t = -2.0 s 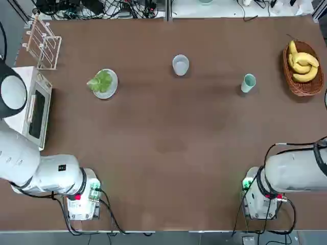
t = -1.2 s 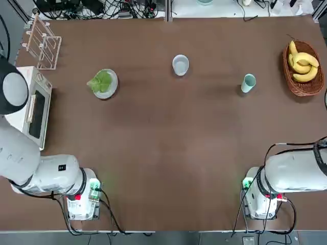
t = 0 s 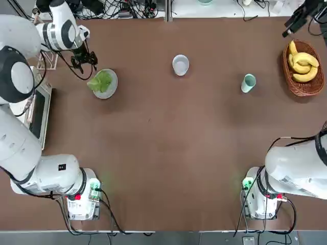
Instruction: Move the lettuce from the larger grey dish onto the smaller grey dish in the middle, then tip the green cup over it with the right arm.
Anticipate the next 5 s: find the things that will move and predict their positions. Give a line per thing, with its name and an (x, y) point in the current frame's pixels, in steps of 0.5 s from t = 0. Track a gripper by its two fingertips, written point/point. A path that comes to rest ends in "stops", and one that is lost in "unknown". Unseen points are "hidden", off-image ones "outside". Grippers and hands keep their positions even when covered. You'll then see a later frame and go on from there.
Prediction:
lettuce leaf: (100, 82) (100, 82) (100, 82) (98, 80) (96, 79) (97, 75) (121, 54) (152, 57) (164, 61) (175, 65) (178, 64)
left gripper: (82, 73)/(96, 70) (86, 81)/(100, 77) (90, 82)/(100, 77) (90, 79)/(98, 75) (91, 75)/(96, 73) (93, 69)/(96, 68) (115, 48)/(119, 47) (148, 52)/(151, 51) (159, 57)/(162, 56) (170, 62)/(173, 60) (172, 62)/(175, 60)
right gripper: (284, 36)/(286, 25) (276, 59)/(274, 46) (270, 76)/(267, 60) (266, 78)/(263, 62) (261, 80)/(260, 65) (258, 82)/(258, 67) (256, 83)/(254, 67) (254, 86)/(252, 70) (251, 88)/(250, 73) (249, 91)/(248, 76) (245, 89)/(245, 76)

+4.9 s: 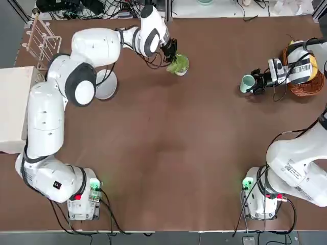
green cup: (247, 84) (240, 75) (235, 64) (227, 55) (216, 49) (206, 49) (199, 51) (199, 52) (200, 52) (196, 51) (192, 56)
left gripper: (172, 62)/(175, 60) (172, 62)/(175, 59) (170, 63)/(176, 55) (168, 61)/(177, 46) (157, 49)/(167, 32) (125, 38)/(136, 23) (93, 31)/(107, 20) (78, 23)/(95, 21) (68, 14)/(85, 13) outside outside
right gripper: (247, 91)/(246, 78) (240, 82)/(240, 69) (234, 72)/(234, 59) (227, 62)/(226, 50) (216, 55)/(216, 44) (205, 54)/(205, 44) (198, 55)/(199, 46) (198, 57)/(198, 47) (198, 56)/(199, 47) (193, 54)/(195, 46) (189, 59)/(191, 50)

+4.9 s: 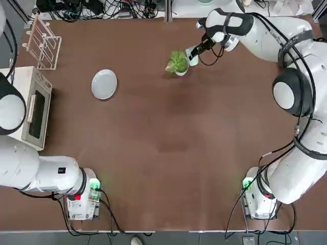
green cup: (193, 56) (192, 59) (190, 59) (190, 58) (190, 58) (189, 61) (188, 62) stops
right gripper: (190, 58)/(191, 50) (189, 60)/(191, 52) (187, 60)/(190, 52) (186, 58)/(190, 52) (185, 57)/(190, 52) (184, 60)/(190, 55) (184, 61)/(191, 56) (184, 63)/(192, 59) (184, 63)/(192, 62) (183, 62)/(192, 63) (182, 61)/(192, 64)

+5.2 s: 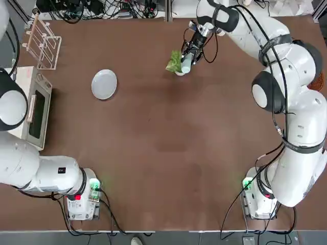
green cup: (187, 63) (187, 62) (186, 61) (184, 59) (195, 59) (216, 58) (237, 60) (247, 68) (250, 75) (250, 78) (251, 78)
right gripper: (181, 61)/(192, 64) (181, 60)/(192, 63) (180, 58)/(191, 62) (179, 56)/(190, 61) (192, 59)/(199, 57) (216, 61)/(218, 54) (239, 66)/(237, 54) (249, 75)/(246, 62) (252, 82)/(249, 69) (251, 85)/(249, 71) (252, 86)/(250, 69)

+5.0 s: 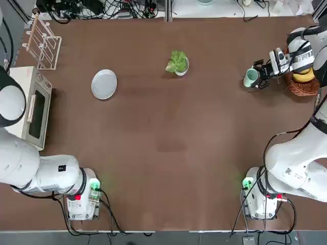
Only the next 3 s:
right gripper: (252, 86)/(250, 69) (257, 85)/(254, 68) (261, 68)/(260, 53) (259, 46)/(262, 35) (255, 21)/(266, 19) (262, 3)/(281, 1) (270, 3)/(289, 3)

